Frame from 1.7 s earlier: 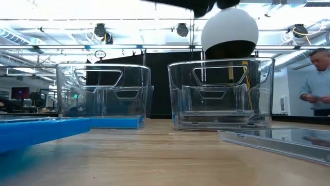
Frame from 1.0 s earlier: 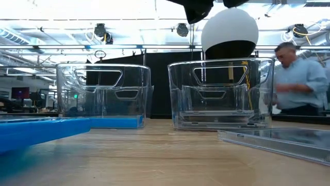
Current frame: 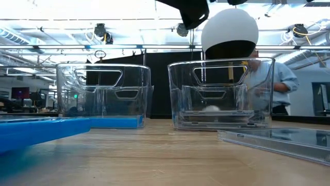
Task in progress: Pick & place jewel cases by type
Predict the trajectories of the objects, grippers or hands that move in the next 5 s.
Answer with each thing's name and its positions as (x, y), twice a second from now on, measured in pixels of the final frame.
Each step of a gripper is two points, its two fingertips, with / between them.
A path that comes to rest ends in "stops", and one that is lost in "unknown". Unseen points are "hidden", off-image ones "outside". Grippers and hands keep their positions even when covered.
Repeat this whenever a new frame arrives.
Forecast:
blue plastic disc case: (35, 132) (35, 132) (35, 132) (35, 132) (35, 132) (35, 132) (35, 132) (37, 133) (39, 132) (40, 130) (35, 106)
clear plastic bin: (222, 95) (222, 95) (222, 95) (222, 95) (222, 95) (222, 95) (229, 95) stops
right gripper: outside outside outside (23, 2)/(44, 37) (50, 34)/(68, 63) (87, 71)/(104, 96) (100, 97)/(116, 118) (91, 101)/(109, 120) (92, 109)/(111, 129) (81, 105)/(100, 132) (64, 85)/(80, 117)

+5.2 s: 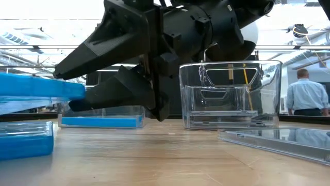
blue plastic disc case: (31, 91) (26, 60) (22, 30) (38, 6) (135, 9) (131, 4) (149, 20) (147, 26) (137, 21) (126, 14) (117, 9)
blue plastic disc case: (23, 140) (25, 140) (28, 139) stops

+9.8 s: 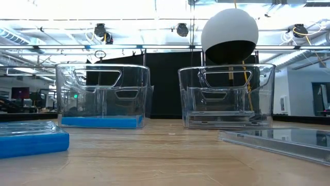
blue plastic disc case: hidden hidden hidden hidden hidden hidden hidden hidden (116, 19) (110, 50) (102, 76)
right gripper: outside outside outside outside outside outside outside outside (136, 1)/(138, 3) (129, 29)/(132, 32) (123, 54)/(126, 58)

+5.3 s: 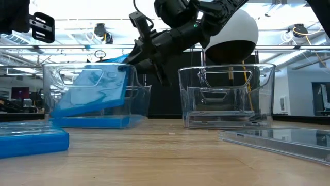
blue plastic disc case: (95, 88) (97, 92) (100, 95) (103, 96) (100, 104) (98, 114) stops
right gripper: (119, 67)/(123, 71) (123, 72)/(129, 79) (128, 74)/(137, 84) (135, 73)/(142, 83) (140, 74)/(145, 84) (142, 74)/(147, 84) outside outside (256, 0)/(261, 0) (265, 1)/(270, 1) (265, 4)/(269, 6)
left gripper: (28, 3)/(25, 1) (28, 3)/(25, 1) (28, 4)/(25, 1) (28, 4)/(25, 2) (28, 4)/(25, 2) (33, 6)/(30, 3) (46, 13)/(43, 10) (64, 21)/(61, 19) (74, 17)/(71, 15) (67, 10)/(65, 7) (65, 15)/(62, 13)

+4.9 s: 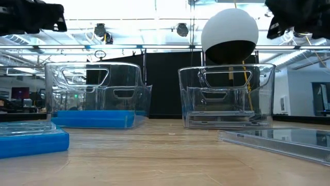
right gripper: (266, 2)/(270, 4) (264, 10)/(267, 12) (264, 11)/(267, 13) (264, 7)/(268, 9) (264, 4)/(268, 6) (264, 4)/(268, 6) (264, 3)/(268, 5) (264, 3)/(267, 5) (260, 6)/(263, 8) (258, 9)/(261, 11) (257, 10)/(261, 12)
left gripper: (63, 9)/(60, 6) (72, 37)/(69, 35) (77, 53)/(74, 51) (85, 58)/(81, 56) (90, 67)/(87, 65) (88, 70)/(85, 68) (87, 71)/(84, 69) (87, 67)/(84, 65) (90, 50)/(87, 48) outside outside

